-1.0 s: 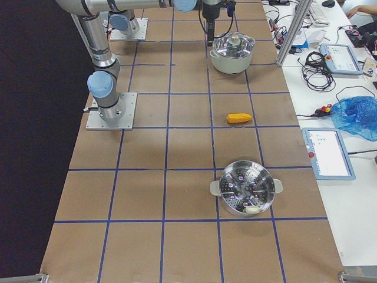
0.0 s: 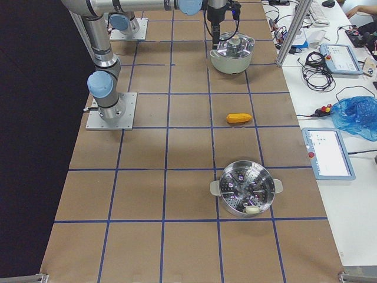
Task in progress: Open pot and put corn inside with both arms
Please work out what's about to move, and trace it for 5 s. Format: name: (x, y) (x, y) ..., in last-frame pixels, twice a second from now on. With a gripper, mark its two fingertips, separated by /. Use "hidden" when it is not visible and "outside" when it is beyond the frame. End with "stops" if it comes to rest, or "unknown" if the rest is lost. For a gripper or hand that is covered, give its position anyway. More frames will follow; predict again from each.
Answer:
yellow corn cob: (239, 118) (239, 118) (239, 118) (239, 118) (239, 111) (239, 104) (240, 91) (242, 68) (244, 46) (240, 48) (236, 50)
right gripper: (215, 50)/(215, 45) (225, 74)/(224, 69) (234, 97)/(233, 93) (243, 120)/(242, 115) (242, 114)/(241, 110) (241, 108)/(241, 104) (241, 96)/(241, 92) (243, 73)/(242, 69) (244, 50)/(244, 47) (241, 52)/(240, 48) (237, 53)/(237, 49)
left gripper: outside outside outside (242, 34)/(238, 30) (240, 36)/(237, 32) (238, 38)/(236, 35) (237, 40)/(235, 37) outside outside outside outside

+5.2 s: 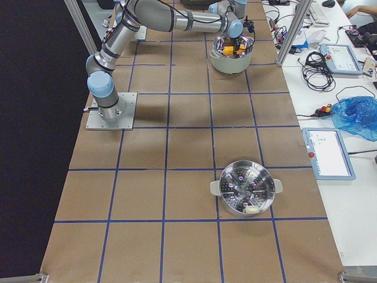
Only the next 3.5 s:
right gripper: (236, 54)/(236, 50) (233, 48)/(233, 43) (224, 43)/(224, 39) (216, 41)/(216, 37) (211, 44)/(211, 41) stops

